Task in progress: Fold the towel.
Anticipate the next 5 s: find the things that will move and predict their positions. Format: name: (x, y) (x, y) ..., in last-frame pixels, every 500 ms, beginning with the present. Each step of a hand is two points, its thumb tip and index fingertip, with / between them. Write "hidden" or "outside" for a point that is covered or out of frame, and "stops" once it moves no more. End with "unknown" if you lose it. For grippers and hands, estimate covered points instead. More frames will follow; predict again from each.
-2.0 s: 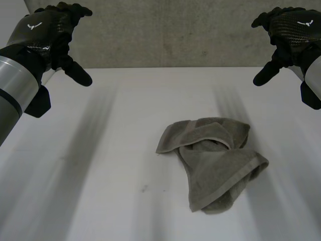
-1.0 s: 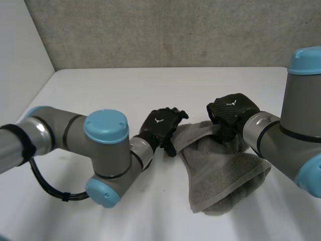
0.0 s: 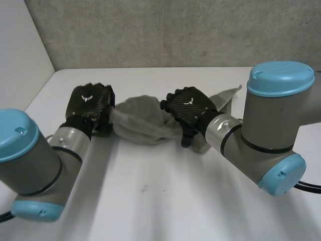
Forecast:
gray towel: (163, 119) (127, 122) (108, 119) (101, 119) (100, 120) (108, 114) (152, 130) (157, 115) (156, 43) (159, 85) (164, 123)
left robot hand: (107, 129)/(112, 108) (85, 88)/(93, 74) (52, 60)/(64, 46) (40, 54)/(54, 40) (37, 51)/(52, 39) (37, 51)/(51, 37) (65, 93)/(73, 81) (81, 86)/(86, 73) (67, 58)/(72, 44) (70, 102)/(76, 89) (69, 147)/(77, 135)
right robot hand: (185, 145)/(162, 106) (198, 137)/(186, 101) (213, 111)/(208, 98) (204, 140)/(194, 112) (200, 151)/(190, 123) (213, 124)/(207, 112) (273, 84)/(262, 71) (250, 84)/(243, 70) (253, 47)/(243, 31) (254, 96)/(247, 83) (257, 143)/(252, 133)

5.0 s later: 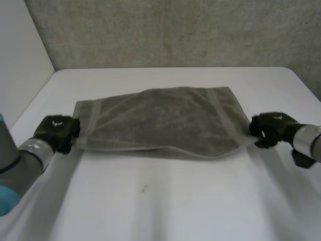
gray towel: (164, 123) (171, 161) (163, 143) (163, 143) (163, 143) (223, 150) (193, 152) (170, 154) (170, 154) (168, 156) (159, 159)
left robot hand: (69, 147)/(77, 135) (65, 167)/(76, 157) (83, 138)/(95, 106) (79, 139)/(94, 98) (81, 147)/(97, 104) (85, 145)/(100, 100) (109, 144)/(126, 98) (127, 147)/(145, 100) (120, 159)/(136, 112) (119, 153)/(134, 105) (124, 133)/(136, 83)
right robot hand: (257, 143)/(252, 133) (293, 176)/(277, 163) (252, 125)/(238, 96) (268, 151)/(254, 114) (263, 157)/(256, 145) outside outside (217, 166)/(201, 130) (222, 162)/(208, 143) (210, 144)/(196, 122) (191, 151)/(176, 109)

